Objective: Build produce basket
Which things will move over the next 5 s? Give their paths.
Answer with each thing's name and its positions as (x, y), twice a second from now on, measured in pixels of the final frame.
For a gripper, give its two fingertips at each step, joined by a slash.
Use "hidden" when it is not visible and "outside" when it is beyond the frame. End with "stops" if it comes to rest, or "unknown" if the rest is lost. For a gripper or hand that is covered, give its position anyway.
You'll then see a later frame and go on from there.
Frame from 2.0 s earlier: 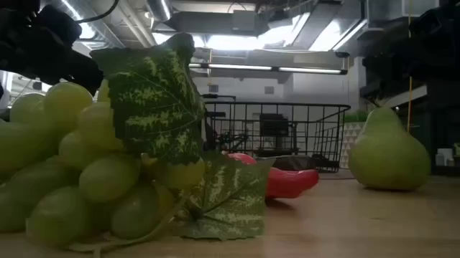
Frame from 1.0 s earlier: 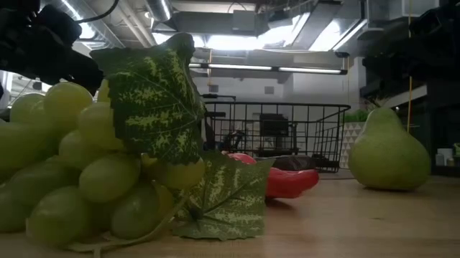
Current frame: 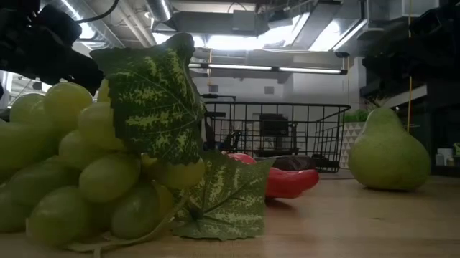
robot's left gripper: (116, 78)/(99, 65) (116, 79)/(99, 65) (116, 79)/(99, 66) (116, 78)/(99, 65) (116, 79)/(99, 66) (116, 78)/(99, 65) (116, 78)/(99, 65) (116, 78)/(99, 65) (116, 79)/(99, 66) (117, 79)/(100, 66) (126, 40)/(115, 21)

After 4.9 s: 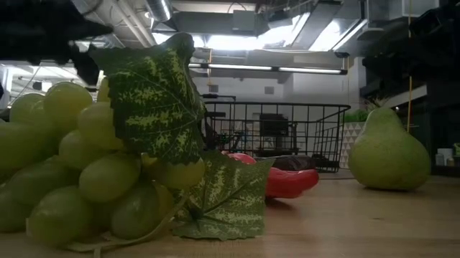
robot's left gripper: (126, 50)/(114, 29) (124, 29)/(109, 11) (127, 36)/(113, 18) (127, 37)/(113, 18) (128, 38)/(115, 20) (127, 7)/outside (138, 82)/(134, 71) (129, 104)/(124, 99) (121, 123)/(117, 121) (119, 125)/(119, 121) (120, 123)/(120, 122)
robot's right gripper: (387, 57)/(363, 72) (387, 54)/(363, 70) outside/(369, 25) (351, 42)/(348, 59) (377, 74)/(373, 89) (414, 86)/(409, 100) (429, 85)/(421, 102) (431, 87)/(423, 102) (431, 87)/(423, 102) (436, 89)/(427, 104) (437, 89)/(428, 104)

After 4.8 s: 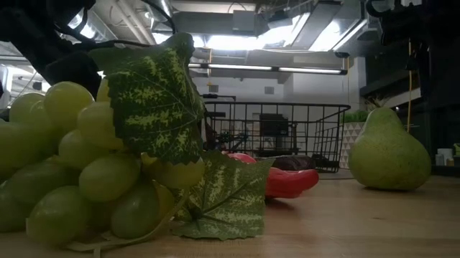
yellow pear: hidden hidden hidden hidden (257, 45) (258, 65) (259, 59) (258, 66) (259, 67) (260, 66) (237, 139)
robot's left gripper: (116, 127)/(116, 125) (134, 104)/(134, 103) outside outside (242, 30)/(243, 30) (247, 52)/(248, 52) (239, 46)/(239, 46) (241, 52)/(242, 52) (244, 46)/(246, 45) (244, 46)/(246, 46) (243, 51)/(247, 50)
robot's right gripper: (437, 89)/(428, 104) (438, 90)/(429, 104) (438, 91)/(426, 105) (432, 93)/(421, 105) (429, 94)/(418, 105) (429, 94)/(418, 105) (425, 95)/(415, 105) (418, 95)/(408, 104) stops

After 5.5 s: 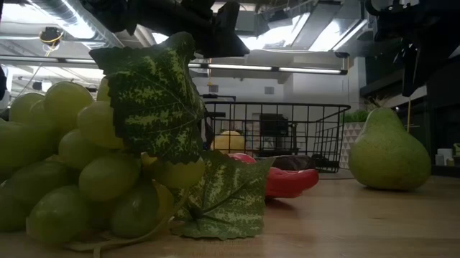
robot's left gripper: (243, 52)/(247, 51) (246, 47)/(250, 46) (199, 9)/(200, 7) (198, 5)/outside outside (187, 38)/(187, 32) (166, 123)/(169, 121) (168, 136)/(174, 135) (156, 143)/(170, 140) (153, 152)/(169, 150) (149, 166)/(164, 167)

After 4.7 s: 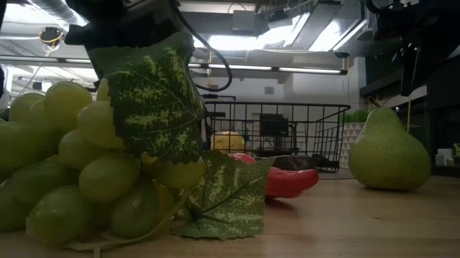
yellow banana: hidden hidden hidden hidden hidden (248, 46) (254, 75) (260, 103) (280, 135) (278, 154) (275, 157)
robot's left gripper: (149, 162)/(164, 162) (153, 166)/(165, 166) (158, 157)/(165, 157) (169, 110)/(176, 109) (229, 39)/(234, 35) (248, 59)/(253, 59) (262, 64)/(268, 63) (261, 67)/(268, 66) (260, 68)/(270, 66) (260, 70)/(271, 65) (235, 17)/(242, 0)

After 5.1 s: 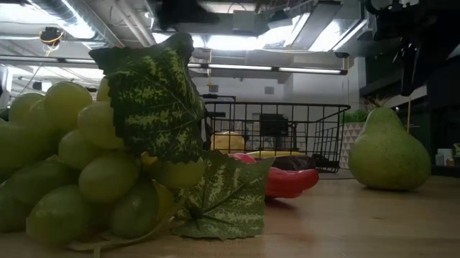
robot's left gripper: (218, 20)/(224, 0) (91, 73)/(97, 47) outside/(8, 94) outside/(5, 107) outside outside outside outside/(26, 160) (4, 161)/(23, 163) (43, 146)/(44, 146) (151, 43)/(152, 43)

